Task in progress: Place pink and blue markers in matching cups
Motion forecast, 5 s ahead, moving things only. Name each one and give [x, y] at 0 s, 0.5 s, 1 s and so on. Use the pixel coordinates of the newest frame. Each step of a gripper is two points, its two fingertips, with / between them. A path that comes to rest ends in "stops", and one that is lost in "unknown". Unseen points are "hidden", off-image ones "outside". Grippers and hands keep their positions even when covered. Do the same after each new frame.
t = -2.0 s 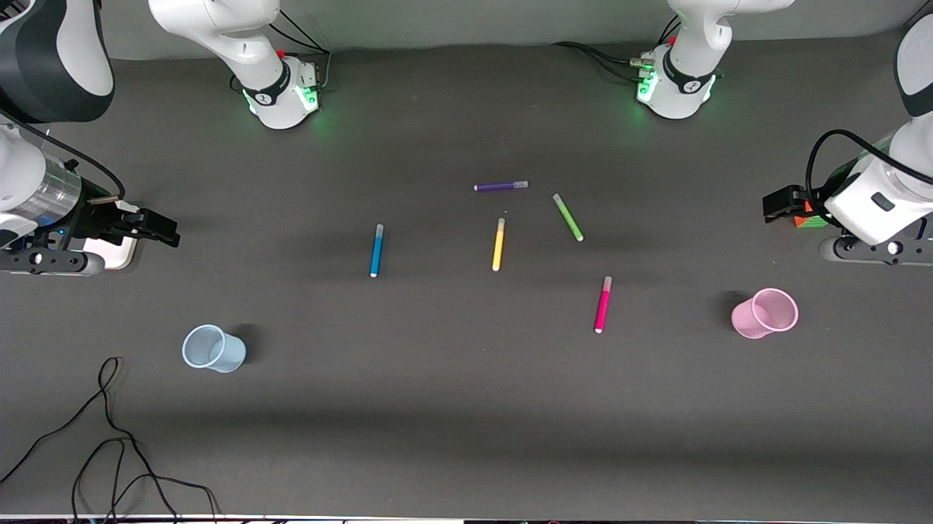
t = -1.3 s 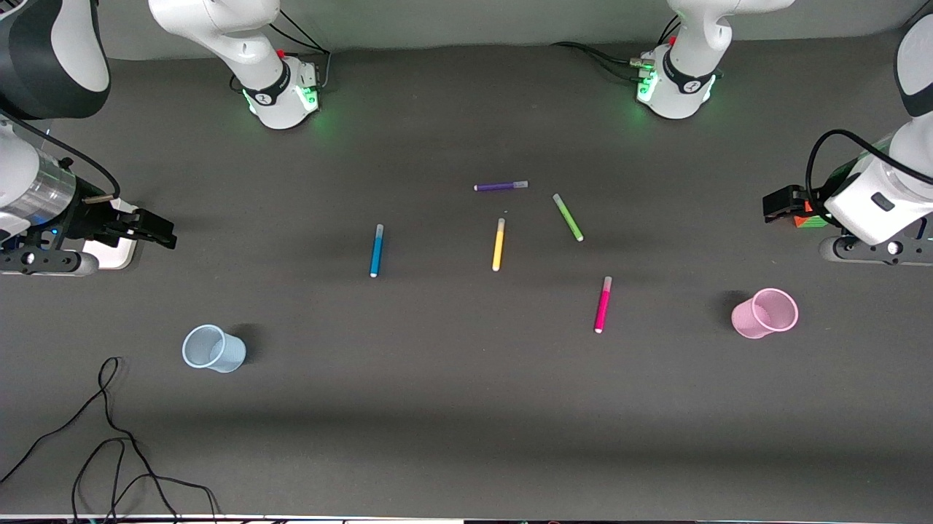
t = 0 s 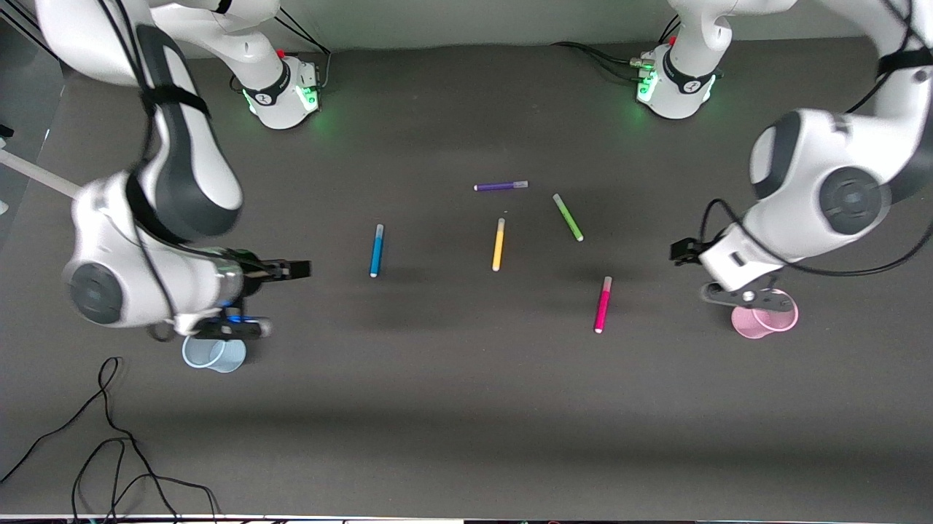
blue marker: [376, 250] [376, 250] [376, 250] [376, 250] [371, 253] [366, 255] [324, 267] [257, 301] [187, 344] [179, 361] [183, 359]
pink marker: [602, 304] hidden hidden hidden hidden hidden [744, 314] [753, 315] [768, 317] [768, 316] [761, 312]
robot's left gripper: [678, 261]/[726, 268] [633, 283]/[676, 293] [601, 294]/[640, 304] [586, 304]/[620, 314] [597, 310]/[607, 313] [603, 313]/[610, 315] [686, 300]/[694, 304] [775, 304]/[782, 310] [763, 317]/[769, 324] [753, 317]/[757, 324] [744, 315]/[748, 323]
robot's right gripper: [266, 267]/[308, 266] [329, 279]/[368, 278] [344, 273]/[380, 272] [356, 263]/[389, 263] [371, 260]/[378, 260] [370, 262]/[377, 262] [322, 277]/[330, 277] [224, 311]/[232, 313] [164, 352]/[172, 355] [170, 366]/[177, 369] [169, 363]/[176, 366]

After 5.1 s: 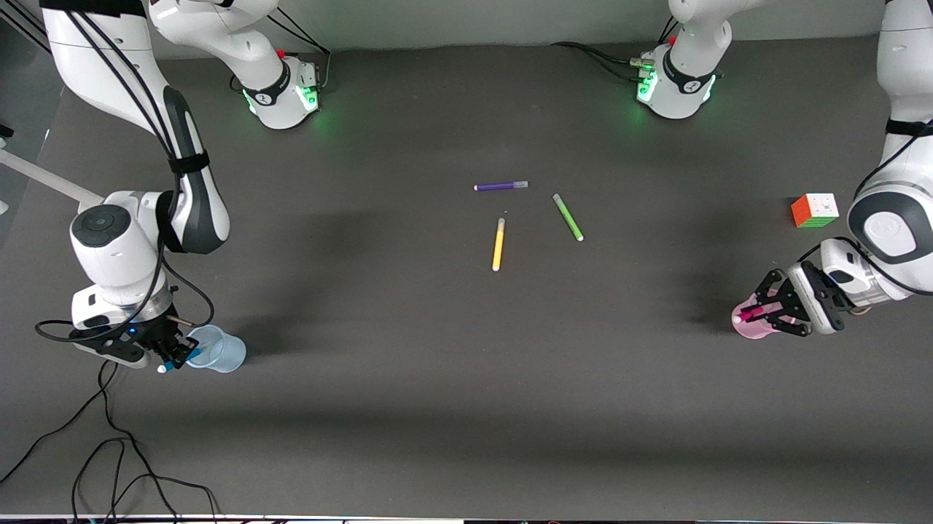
blue marker: [184, 358] [203, 355] stops
robot's left gripper: [744, 312]/[747, 320] [750, 306]/[754, 313] [751, 296]/[762, 320] [758, 291]/[777, 333] [777, 293]/[807, 334] [773, 268]/[814, 299] [765, 239]/[820, 257] [741, 214]/[800, 218] [741, 214]/[803, 215] [756, 212]/[818, 211] [747, 193]/[808, 192]
robot's right gripper: [171, 362]/[178, 365] [174, 360]/[190, 366] [158, 353]/[198, 367] [143, 332]/[187, 348] [136, 300]/[185, 311] [115, 246]/[165, 251] [106, 234]/[156, 238] [119, 220]/[168, 224] [125, 222]/[173, 227] [129, 218]/[178, 223] [134, 213]/[183, 216]

